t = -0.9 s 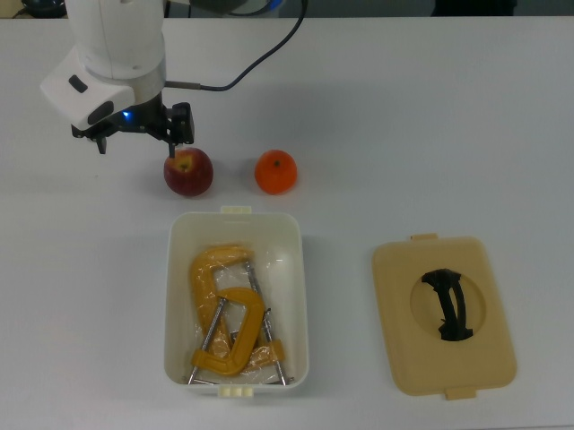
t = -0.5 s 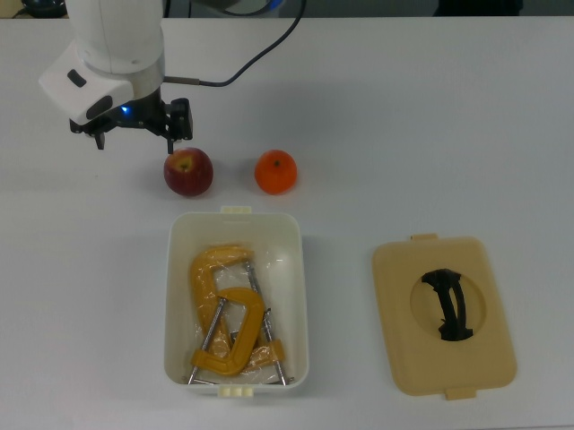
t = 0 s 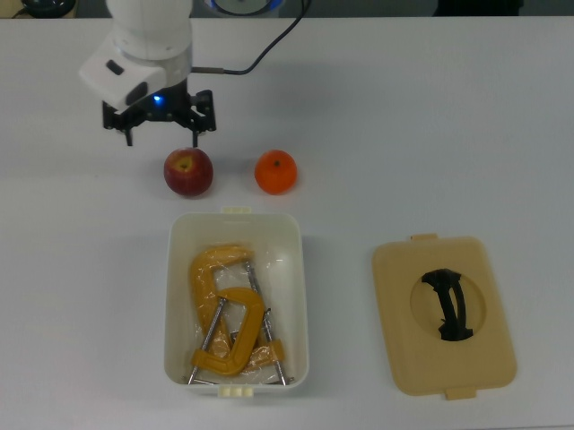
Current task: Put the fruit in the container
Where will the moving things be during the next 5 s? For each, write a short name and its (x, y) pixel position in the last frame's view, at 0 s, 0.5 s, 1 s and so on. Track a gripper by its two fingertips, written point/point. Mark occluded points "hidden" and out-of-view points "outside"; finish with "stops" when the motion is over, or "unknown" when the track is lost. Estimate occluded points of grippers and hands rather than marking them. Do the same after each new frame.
red apple: (188, 172) (188, 172) (189, 172) (185, 171) (180, 171) (181, 172) (204, 204) (208, 253) (211, 268) (216, 266) (216, 266)
gripper: (134, 143)/(193, 144) (174, 158)/(228, 154) (169, 167)/(220, 162) (158, 173)/(210, 168) (154, 177)/(204, 173) (153, 179)/(203, 177) (167, 193)/(226, 193) (200, 237)/(262, 240) (200, 195)/(260, 195) (230, 172)/(283, 165) (252, 165)/(300, 155)

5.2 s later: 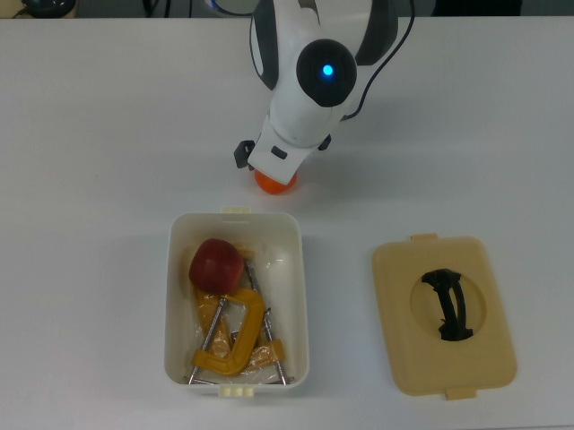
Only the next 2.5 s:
orange: (275, 172) (276, 172) (275, 173) (260, 184) (249, 226) (275, 262)
gripper: (254, 166)/(301, 156) (258, 167)/(295, 159) (258, 169)/(294, 160) (234, 169)/(278, 164) (219, 210)/(268, 209) (210, 212)/(273, 212)

